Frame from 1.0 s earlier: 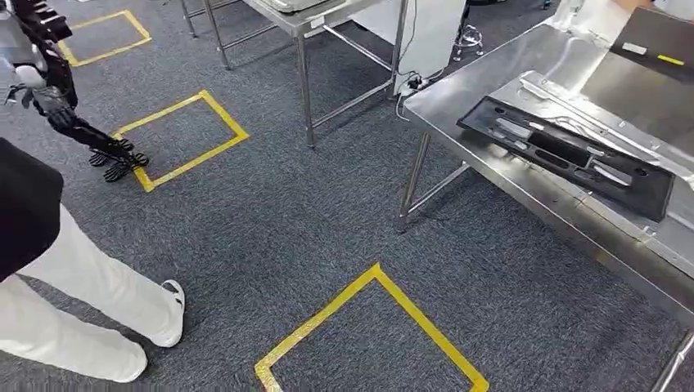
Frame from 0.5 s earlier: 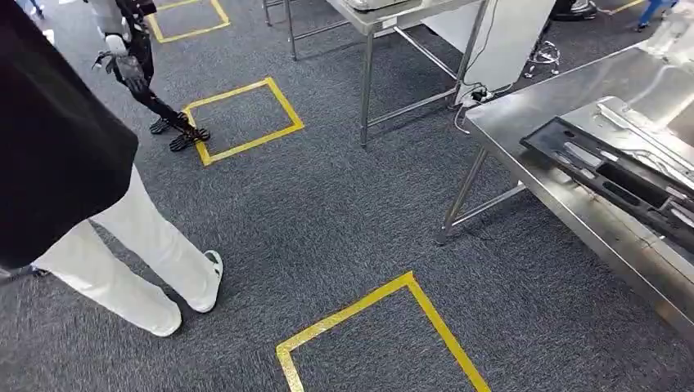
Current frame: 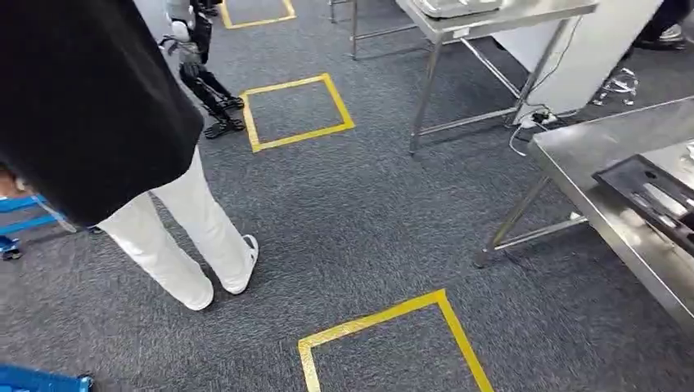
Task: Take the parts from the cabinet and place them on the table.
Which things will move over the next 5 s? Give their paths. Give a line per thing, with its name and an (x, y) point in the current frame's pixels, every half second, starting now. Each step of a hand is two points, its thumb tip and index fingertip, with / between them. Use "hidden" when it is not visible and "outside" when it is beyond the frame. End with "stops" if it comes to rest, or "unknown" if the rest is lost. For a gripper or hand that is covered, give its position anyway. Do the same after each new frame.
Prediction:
human hand: (24, 186)/(15, 196) (102, 146)/(93, 154) (173, 123)/(165, 130) (230, 106)/(222, 112) (292, 99)/(284, 104) (352, 97)/(344, 103) (405, 104)/(397, 110) (466, 119)/(457, 124) (539, 143)/(528, 146) (612, 182)/(600, 186) (684, 222)/(672, 225)
five-fingered robot hand: (159, 44)/(192, 76) (231, 45)/(250, 71) outside outside outside outside outside outside outside outside outside

